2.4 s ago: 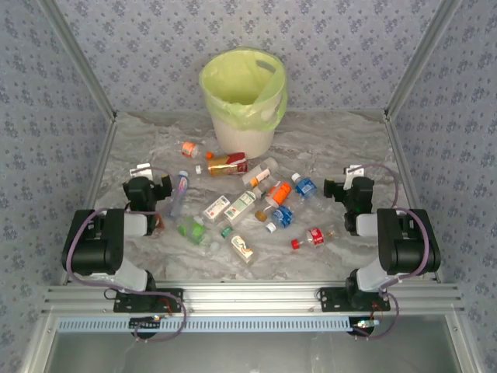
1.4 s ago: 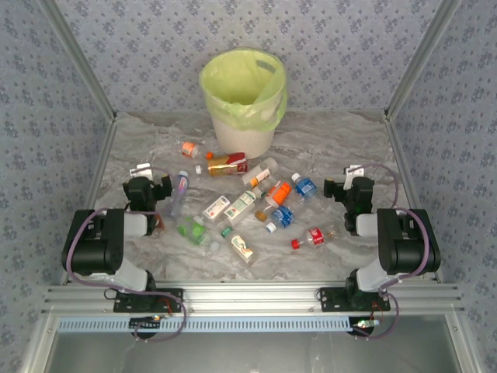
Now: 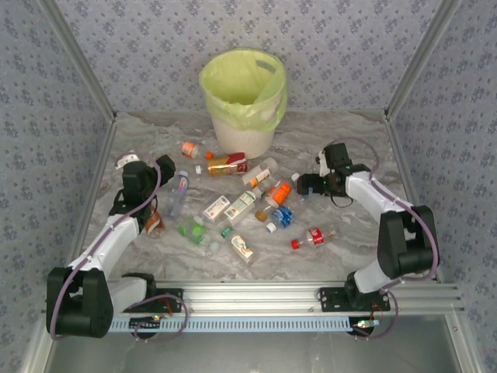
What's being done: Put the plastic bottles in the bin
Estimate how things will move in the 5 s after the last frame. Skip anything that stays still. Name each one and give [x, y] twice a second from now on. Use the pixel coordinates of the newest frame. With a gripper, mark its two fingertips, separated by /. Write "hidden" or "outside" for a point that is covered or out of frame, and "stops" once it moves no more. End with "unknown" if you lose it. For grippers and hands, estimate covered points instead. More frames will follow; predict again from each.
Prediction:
clear bottle with blue label: [309, 192] [313, 190] [322, 157] [301, 84] [270, 58] [262, 75] hidden hidden hidden hidden hidden
robot's left gripper: [143, 174]/[165, 159] [148, 178]/[169, 163] [153, 174]/[174, 160] [155, 176]/[175, 160] [155, 182]/[175, 165] [156, 183]/[176, 166] [159, 181]/[178, 164] [161, 178]/[180, 161] [166, 164]/[186, 148] [173, 153]/[193, 138] [183, 158]/[196, 144]
robot's right gripper: [302, 188]/[327, 190] [303, 187]/[325, 187] [316, 171]/[332, 171] [299, 80]/[315, 82] [260, 39]/[274, 40] [254, 73]/[271, 72] [258, 77]/[281, 74] [294, 123]/[324, 123] [328, 146]/[359, 154] [332, 150]/[363, 158] [324, 154]/[358, 157]

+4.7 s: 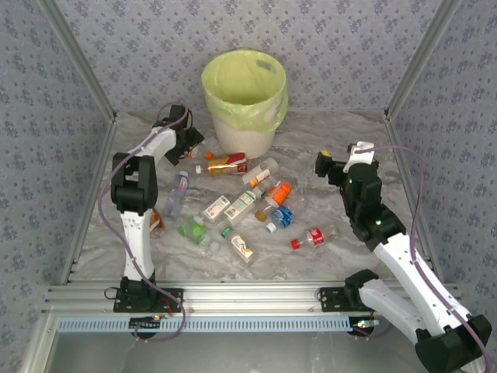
clear bottle with orange cap: [189, 149] [187, 149] [182, 136] [195, 113] [221, 89] [242, 75] [243, 93] hidden hidden hidden hidden
robot's left gripper: [179, 159]/[196, 142] [186, 153]/[196, 144] [182, 144]/[190, 138] [183, 93]/[192, 88] [216, 45]/[225, 42] [238, 68]/[247, 66] [232, 84]/[253, 78] [228, 73]/[253, 66] [214, 83]/[241, 79] [185, 113]/[212, 106] [141, 145]/[164, 127]
robot's right gripper: [326, 152]/[359, 156] [331, 155]/[364, 162] [353, 155]/[381, 170] [347, 153]/[375, 166] [347, 153]/[374, 166] [346, 156]/[374, 169] [343, 156]/[372, 169] [342, 161]/[369, 175] [339, 190]/[361, 210] [326, 212]/[338, 239] [318, 225]/[327, 251]

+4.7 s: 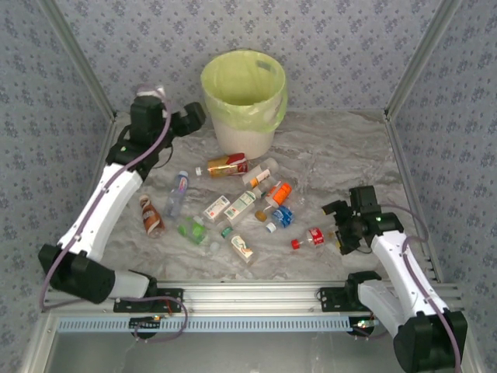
cola bottle with red cap: [316, 236] [316, 236] [318, 235] [329, 232] [322, 184] [289, 110] [267, 82] [258, 89] hidden hidden hidden
robot's left gripper: [172, 119]/[198, 108] [139, 147]/[162, 129] [133, 155]/[155, 136] [133, 157]/[154, 137] [136, 157]/[157, 137] [141, 157]/[162, 138] [140, 168]/[161, 149] [130, 179]/[152, 159] [124, 183]/[148, 164] [127, 185]/[151, 167] [120, 196]/[143, 176]
robot's right gripper: [325, 214]/[336, 242] [318, 226]/[327, 251] [320, 225]/[326, 244] [332, 221]/[339, 236] [323, 171]/[333, 180] [284, 89]/[296, 92] [263, 50]/[277, 51] [250, 74]/[265, 73] [251, 85]/[273, 81] [275, 105]/[302, 102] [306, 141]/[336, 146]

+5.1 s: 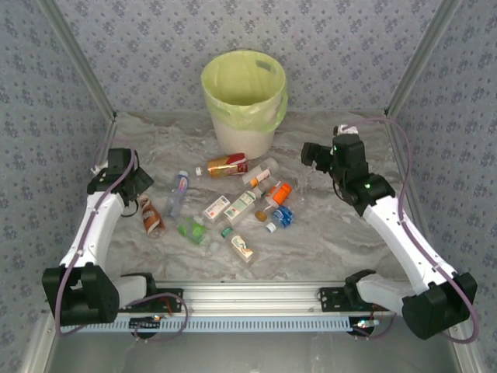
brown coffee bottle: [151, 218] [151, 218] [151, 217] [149, 214] [147, 186] [176, 101] [208, 62] [238, 60] hidden hidden hidden
robot's left gripper: [117, 202]/[140, 182] [134, 216]/[155, 196] [143, 228]/[160, 211] [145, 221]/[155, 210] [134, 195]/[144, 184] [171, 106]/[181, 97] [201, 65]/[213, 59] [232, 66]/[246, 65] [236, 83]/[251, 83] [232, 82]/[253, 78] [222, 73]/[243, 74]
robot's right gripper: [310, 147]/[339, 153] [318, 152]/[345, 163] [313, 149]/[341, 159] [313, 148]/[340, 158] [312, 148]/[339, 158] [312, 146]/[338, 156] [316, 147]/[342, 158] [315, 151]/[342, 162] [318, 152]/[345, 163] [318, 156]/[345, 167] [306, 170]/[331, 182]

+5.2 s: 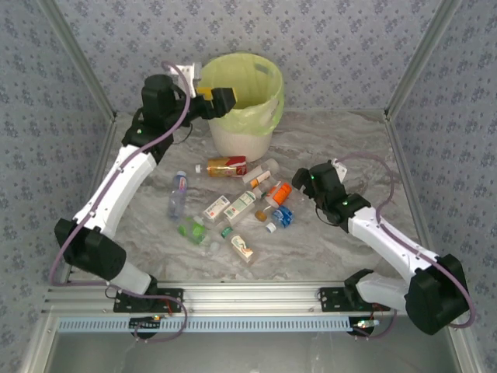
clear bottle with blue label: [285, 215] [285, 215] [285, 216] [287, 219] [291, 222] [296, 219] [302, 191] [292, 112] [266, 74] [258, 80] hidden
orange-label bottle with gold cap: [276, 197] [276, 197] [276, 198] [275, 198] [275, 199] [277, 199] [279, 199] [281, 200] [286, 203] [290, 205] [294, 207]
robot's left gripper: [212, 91]/[234, 91] [176, 130]/[200, 123] [160, 141]/[183, 129] [158, 146]/[181, 133] [159, 147]/[182, 134] [160, 148]/[182, 135] [161, 150]/[182, 137] [156, 151]/[178, 137] [158, 162]/[181, 150] [156, 167]/[180, 155] [146, 176]/[170, 162]
robot's right gripper: [301, 176]/[325, 190] [289, 194]/[307, 214] [285, 201]/[301, 219] [286, 207]/[300, 225] [290, 211]/[300, 222] [297, 210]/[306, 220] [306, 183]/[318, 191] [294, 98]/[308, 102] [256, 62]/[268, 62] [246, 65]/[258, 64] [243, 80]/[262, 76]

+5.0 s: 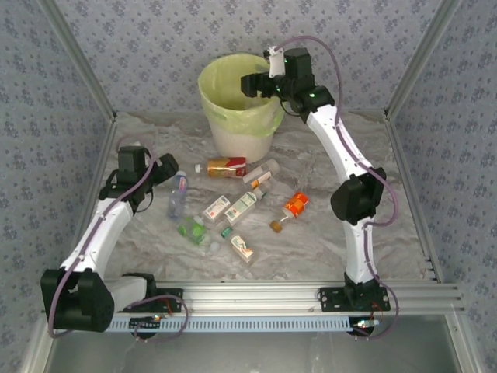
slim blue-tinted water bottle: [178, 195] [178, 195] [178, 195] [178, 195] [177, 196] [175, 184] [177, 143] [192, 92] [215, 60] [234, 76] [239, 107]
robot's left gripper: [146, 176]/[170, 162] [150, 182]/[174, 169] [162, 185]/[185, 176] [173, 198]/[196, 193] [173, 199]/[189, 196] [172, 189]/[183, 187] [167, 146]/[177, 143] [195, 74]/[205, 72] [213, 53]/[224, 52] [227, 72]/[239, 74] [225, 76]/[249, 78]
robot's right gripper: [243, 81]/[263, 77] [263, 94]/[290, 90] [301, 122]/[332, 122] [311, 134]/[342, 137] [311, 134]/[342, 137] [308, 134]/[338, 138] [301, 135]/[330, 137] [295, 142]/[323, 142] [302, 143]/[331, 144] [303, 144]/[332, 146] [305, 147]/[334, 151]

